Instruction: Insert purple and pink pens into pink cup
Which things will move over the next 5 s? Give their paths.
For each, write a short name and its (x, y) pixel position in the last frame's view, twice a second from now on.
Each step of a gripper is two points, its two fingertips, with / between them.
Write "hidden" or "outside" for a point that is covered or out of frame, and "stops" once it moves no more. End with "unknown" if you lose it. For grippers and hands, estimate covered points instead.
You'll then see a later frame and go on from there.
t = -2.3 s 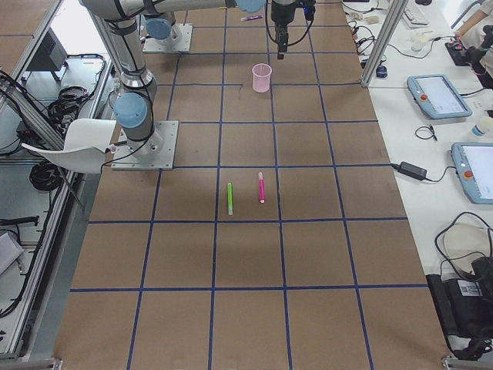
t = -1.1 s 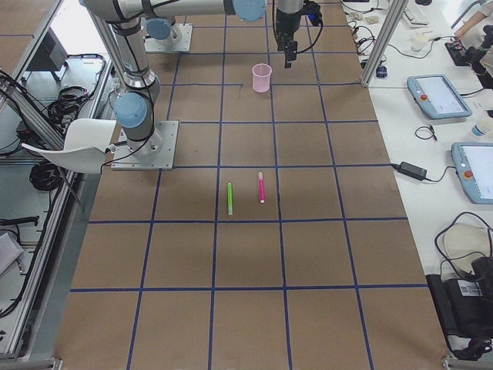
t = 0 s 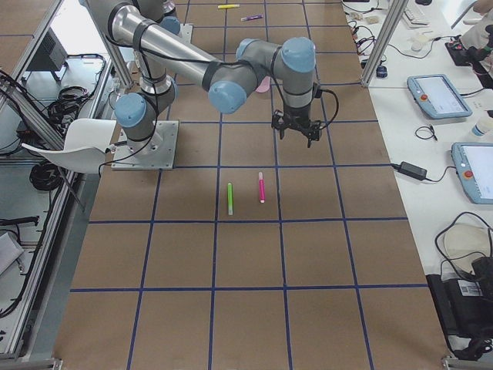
pink pen: (261, 187) (261, 187) (261, 187) (261, 187) (262, 187) (264, 187) (267, 180) (276, 152) (284, 125) (284, 102) (277, 82)
right gripper: (281, 139)/(309, 147) (275, 164)/(301, 165) (269, 187)/(293, 182) (261, 194)/(282, 190) (256, 199)/(272, 196) (260, 197)/(270, 195) (265, 188)/(271, 187) (273, 158)/(279, 158) (281, 128)/(287, 128) (281, 103)/(287, 104) (274, 83)/(280, 83)
left gripper: outside outside outside outside (264, 9)/(265, 4) (263, 13)/(264, 8) (262, 16)/(263, 12) (261, 17)/(262, 13) (261, 17)/(261, 14) outside outside

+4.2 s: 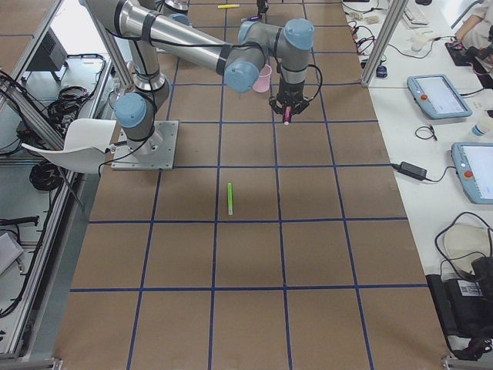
pink pen: (288, 113) (281, 93) (273, 74) (267, 60) (263, 64) (261, 69) (260, 76) stops
right gripper: (285, 114)/(291, 115) (278, 94)/(284, 95) (271, 74)/(276, 74) (265, 60)/(270, 60) (261, 62)/(266, 62) (257, 64)/(265, 64) (257, 65)/(271, 65) (267, 67)/(280, 69) (277, 68)/(288, 73) (277, 66)/(284, 66) (277, 64)/(280, 60)

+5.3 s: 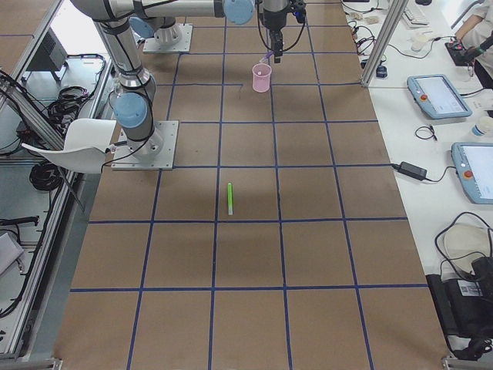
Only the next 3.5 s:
purple pen: (267, 56) (267, 61) (266, 65) (265, 71) stops

